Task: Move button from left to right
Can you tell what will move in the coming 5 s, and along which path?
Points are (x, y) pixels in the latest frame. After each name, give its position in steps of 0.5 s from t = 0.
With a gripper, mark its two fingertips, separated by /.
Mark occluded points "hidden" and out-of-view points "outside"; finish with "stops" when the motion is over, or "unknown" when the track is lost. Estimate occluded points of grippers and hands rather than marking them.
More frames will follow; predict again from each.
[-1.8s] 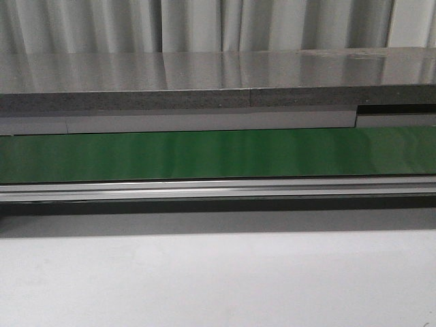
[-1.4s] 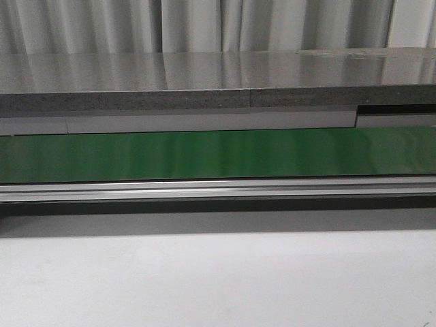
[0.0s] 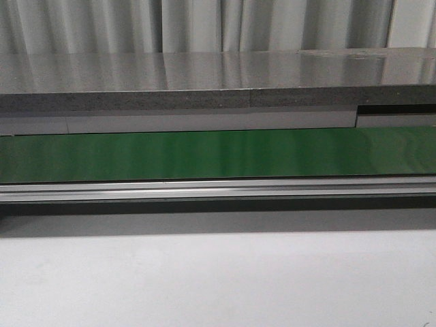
black push button with yellow cap: hidden hidden hidden hidden hidden (34, 151) (54, 151) (88, 150) (116, 150) (145, 149) (176, 149)

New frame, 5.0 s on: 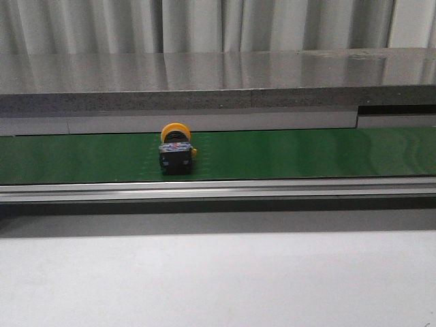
black push button with yellow cap: (176, 149) (206, 148) (236, 147) (266, 146) (296, 146) (329, 145) (352, 143) (366, 141) (420, 78) hidden hidden
robot's right gripper: outside outside outside outside outside (370, 99)/(420, 100) (351, 141)/(398, 140) (359, 154)/(388, 153) (419, 84)/outside outside outside

